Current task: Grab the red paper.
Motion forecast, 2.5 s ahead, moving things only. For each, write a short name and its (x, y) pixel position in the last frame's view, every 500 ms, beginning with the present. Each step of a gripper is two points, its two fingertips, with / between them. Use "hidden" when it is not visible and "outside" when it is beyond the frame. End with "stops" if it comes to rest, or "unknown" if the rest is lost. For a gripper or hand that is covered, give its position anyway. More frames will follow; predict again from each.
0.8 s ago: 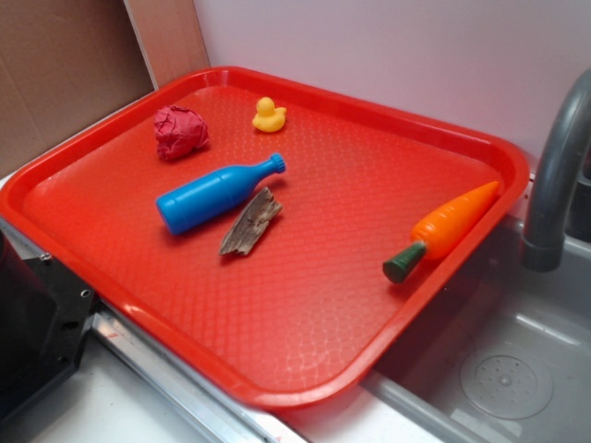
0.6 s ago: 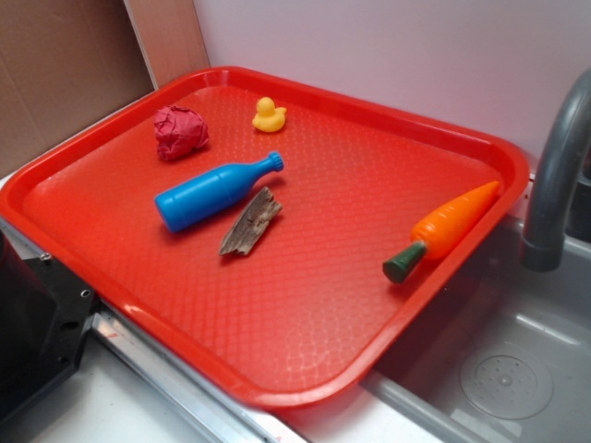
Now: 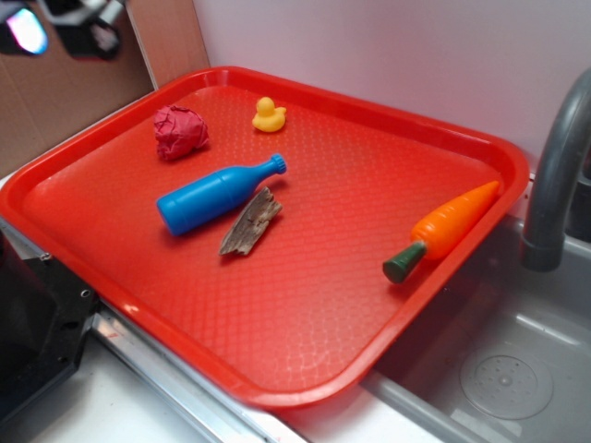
crumpled red paper ball: (181, 132) (182, 132) (187, 132) (192, 134) (172, 138) (163, 64)
black robot gripper: (31, 53)/(87, 58) (109, 124)/(168, 126) (147, 138)/(202, 144) (167, 144)/(213, 152) (147, 151)/(192, 162) (138, 76)/(185, 88)

